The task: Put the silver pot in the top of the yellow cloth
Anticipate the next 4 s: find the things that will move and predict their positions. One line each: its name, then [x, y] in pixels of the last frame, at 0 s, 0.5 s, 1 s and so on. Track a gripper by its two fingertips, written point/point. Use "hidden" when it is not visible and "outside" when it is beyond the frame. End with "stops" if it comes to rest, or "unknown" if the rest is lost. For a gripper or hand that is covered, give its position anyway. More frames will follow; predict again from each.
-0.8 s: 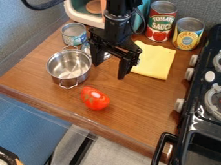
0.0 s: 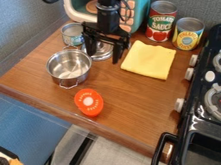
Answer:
silver pot: [69, 68] [69, 68] [66, 67] [66, 60] [92, 46] [122, 44] [143, 49] [146, 53] [147, 54]
red toy tomato half: [89, 102] [89, 101] [91, 101] [89, 101] [88, 101] [89, 101] [90, 100] [90, 100] [92, 100]
black robot gripper: [91, 56]/[115, 63] [80, 60]/[103, 67] [78, 65]/[92, 69] [81, 64]/[87, 67] [108, 52]/[113, 54] [139, 51]/[144, 54] [159, 59]/[164, 61] [161, 61]/[167, 64] [159, 54]/[172, 59]

